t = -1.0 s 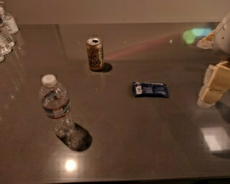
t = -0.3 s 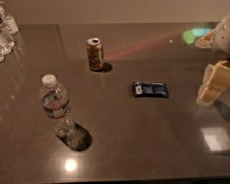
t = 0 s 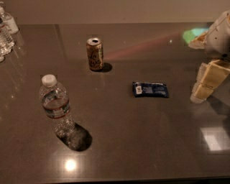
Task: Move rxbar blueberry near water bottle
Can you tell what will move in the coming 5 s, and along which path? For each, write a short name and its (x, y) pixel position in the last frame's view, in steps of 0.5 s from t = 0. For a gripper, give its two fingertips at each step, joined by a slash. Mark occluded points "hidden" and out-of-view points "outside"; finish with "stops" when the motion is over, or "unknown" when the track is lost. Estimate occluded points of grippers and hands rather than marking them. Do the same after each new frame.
blue snack bar: (151, 89) (151, 89) (151, 89) (151, 89) (151, 89) (151, 89) (151, 89) (151, 89) (152, 92) (147, 92) (141, 92)
robot gripper: (195, 101)/(189, 46) (186, 99)/(179, 50) (177, 100)/(170, 55) (169, 103)/(162, 60) (162, 105)/(156, 64) (157, 108)/(151, 67) (153, 110)/(147, 69) (148, 104)/(144, 79) (145, 98)/(143, 86) (140, 98)/(138, 86) (135, 98)/(133, 86)

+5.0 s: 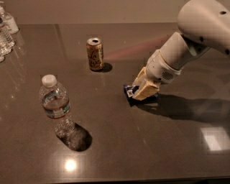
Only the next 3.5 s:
blue snack bar: (141, 92) (130, 96) (118, 102) (109, 106) (102, 110) (98, 112) (97, 114) (96, 116)
robot gripper: (135, 98)/(133, 86) (124, 103)/(121, 90) (112, 110)/(110, 96) (103, 113)/(100, 99) (96, 117)/(92, 103) (92, 119)/(88, 105) (95, 127)/(86, 99) (100, 134)/(86, 93)

